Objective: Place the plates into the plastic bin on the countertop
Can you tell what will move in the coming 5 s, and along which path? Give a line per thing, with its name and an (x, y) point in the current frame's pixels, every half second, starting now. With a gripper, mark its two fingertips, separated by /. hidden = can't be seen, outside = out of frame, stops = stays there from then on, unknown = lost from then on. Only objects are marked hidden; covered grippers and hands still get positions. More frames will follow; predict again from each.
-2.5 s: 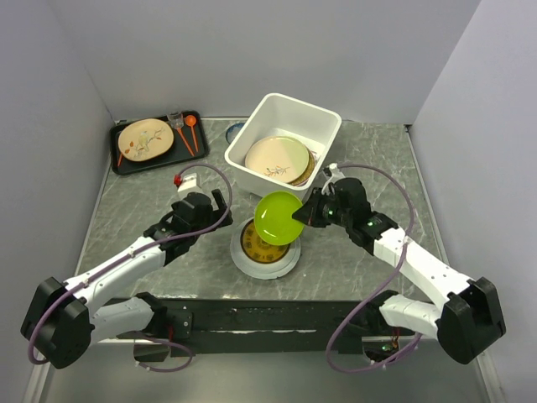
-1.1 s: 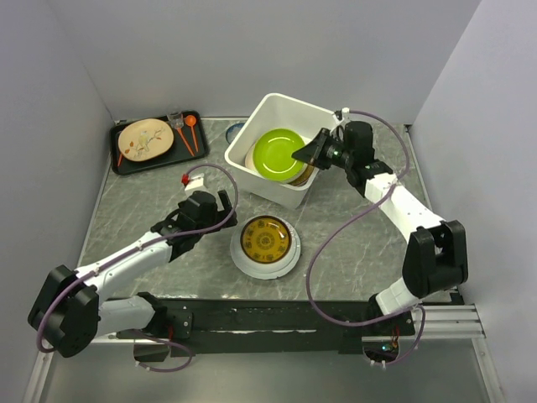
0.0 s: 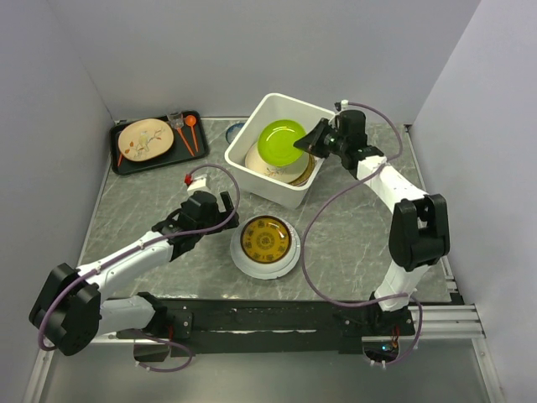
lime green plate: (282, 143) (282, 143) (282, 150) (270, 154) stops
robot's left gripper: (211, 221)/(237, 215) (211, 222)/(237, 216) (211, 223)/(237, 217) (211, 221)/(237, 216) (224, 221)/(249, 219) (236, 225)/(255, 225) (243, 224)/(258, 224) (244, 224)/(258, 224) (247, 228)/(259, 228) (250, 231)/(261, 231) (251, 231)/(262, 231)
robot's right gripper: (296, 144)/(297, 145) (296, 143)/(296, 143) (295, 147)/(301, 150) (298, 142)/(309, 147) (301, 138)/(312, 143) (307, 157)/(318, 163) (300, 186)/(310, 189) (284, 221)/(294, 223) (283, 225)/(291, 226) (289, 234)/(297, 235) (291, 237)/(292, 237)

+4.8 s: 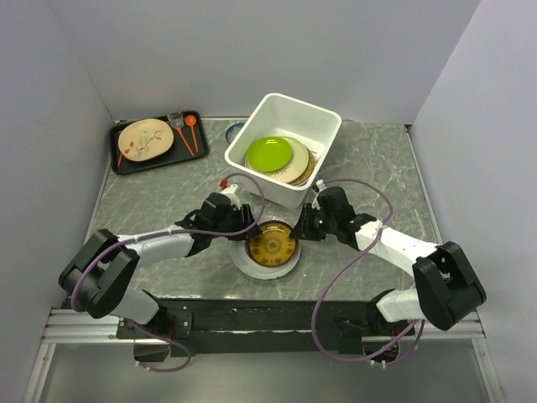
yellow patterned plate: (272, 243) (272, 243) (273, 243) (272, 240) (275, 237) (288, 240) (283, 226) (283, 203) (283, 180) (281, 162) (279, 150)
robot's left gripper: (251, 231)/(262, 231) (249, 230)/(268, 230) (246, 225)/(266, 225) (233, 215)/(257, 214) (230, 216)/(255, 214) (234, 220)/(258, 218) (231, 220)/(255, 217) (228, 226)/(252, 222) stops
robot's right gripper: (290, 235)/(293, 236) (292, 237)/(292, 237) (295, 238)/(295, 238) (293, 231)/(293, 231) (297, 231)/(297, 231) (312, 235)/(312, 235) (306, 220)/(306, 220) (303, 194)/(303, 194) (307, 175)/(307, 175) (305, 159)/(305, 159) (301, 146)/(301, 146)

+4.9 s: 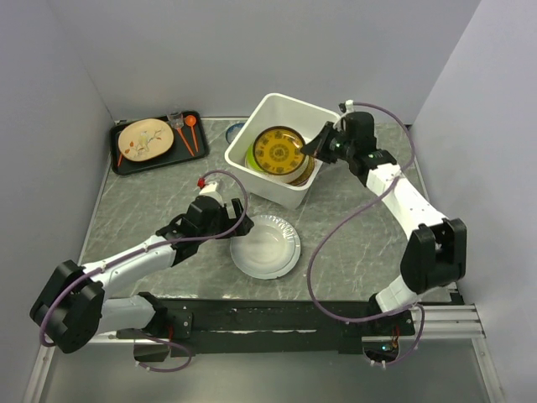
yellow patterned plate: (279, 150) (276, 150) (277, 145) (279, 154) (275, 157) (272, 156) stops
robot's left gripper: (228, 225)/(252, 222) (227, 225)/(252, 223) (226, 225)/(250, 222) (224, 223)/(249, 221) (225, 225)/(249, 222) (223, 226)/(247, 224) (229, 233)/(248, 232) (233, 233)/(250, 232) (235, 233)/(251, 232) (238, 232)/(253, 232) (240, 233)/(255, 232)
robot's right gripper: (303, 150)/(303, 150) (298, 150)/(298, 150) (299, 145)/(299, 145) (300, 154)/(300, 154) (296, 150)/(301, 153) (297, 142)/(310, 148) (302, 151)/(314, 156) (298, 188)/(307, 190) (292, 225)/(300, 227) (289, 233)/(296, 235) (288, 240)/(295, 242)

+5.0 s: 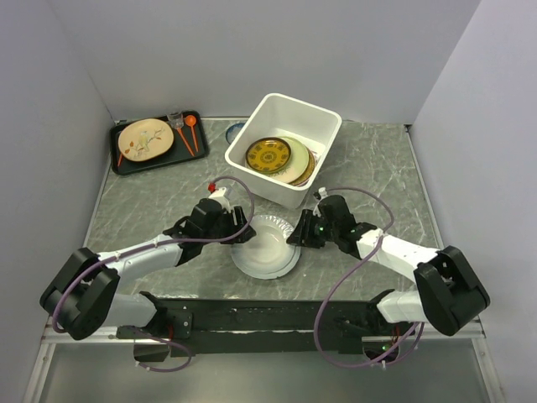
smaller white fluted plate: (263, 244) (257, 245) (255, 247) (253, 248) (253, 249) (253, 249) (257, 249) (267, 248) (274, 242) (280, 232) (276, 211)
robot's left gripper: (241, 233)/(255, 232) (241, 234)/(255, 233) (242, 235)/(256, 235) (242, 235)/(256, 235) (237, 230)/(255, 230) (223, 226)/(248, 224) (212, 223)/(237, 219) (215, 228)/(237, 223) (215, 229)/(237, 224) stops
robot's right gripper: (287, 241)/(294, 242) (279, 243)/(285, 245) (275, 248)/(276, 249) (274, 249)/(274, 249) (277, 251)/(277, 251) (276, 249)/(276, 249) (282, 248)/(282, 248) (290, 248)/(290, 248) (296, 246)/(296, 246) (302, 235)/(302, 235) (301, 213)/(301, 213)

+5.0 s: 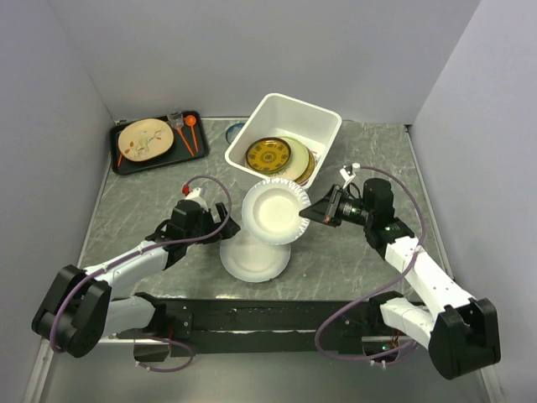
smaller white fluted plate: (276, 211) (280, 178) (280, 157) (277, 148) (278, 145) (279, 144) (278, 146) (271, 154) stops
larger white fluted plate: (255, 249) (255, 249) (255, 249) (255, 249) (255, 249) (255, 249) (255, 249) (255, 249) (255, 249) (258, 248) (266, 244)
robot's left gripper: (216, 232)/(239, 227) (217, 234)/(239, 229) (218, 236)/(241, 231) (216, 234)/(238, 229) (215, 233)/(238, 229) (215, 234)/(237, 230) (214, 235)/(237, 231) (214, 238)/(237, 234) (215, 238)/(237, 233) (224, 243)/(238, 240) (245, 231)/(245, 231)
robot's right gripper: (301, 212)/(301, 212) (304, 182)/(304, 182) (304, 163)/(304, 163) (299, 149)/(299, 149) (301, 144)/(301, 144) (301, 149)/(301, 149) (299, 147)/(300, 148) (297, 142)/(305, 149) (303, 134)/(313, 142) (306, 145)/(315, 152) (313, 164)/(325, 172)

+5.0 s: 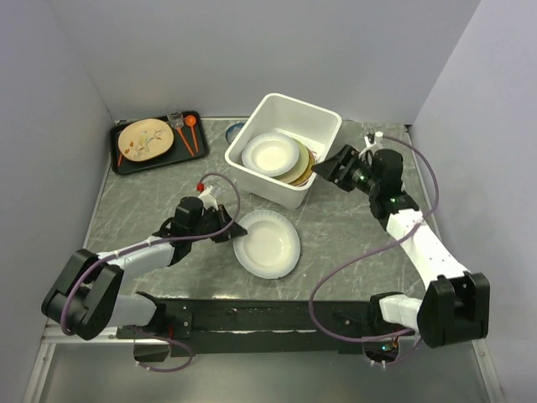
larger white fluted plate: (267, 243) (260, 242) (262, 236) (265, 239) (265, 240) (268, 242) (273, 241) (275, 239) (274, 228) (272, 214) (268, 191)
robot's left gripper: (245, 231)/(245, 231) (239, 228)/(239, 228) (238, 223)/(238, 223) (243, 224)/(244, 224) (242, 224)/(244, 224) (217, 218)/(237, 213) (199, 218)/(223, 208) (200, 219)/(223, 209) (202, 223)/(225, 213) (208, 227)/(231, 217) (208, 227)/(231, 217)
robot's right gripper: (313, 167)/(325, 174) (309, 200)/(320, 207) (294, 225)/(303, 230) (286, 232)/(293, 236) (289, 237)/(289, 237) (292, 241)/(292, 241) (298, 239)/(299, 239) (300, 241)/(301, 242) (298, 230)/(298, 230) (298, 212)/(299, 212) (293, 191)/(293, 191)

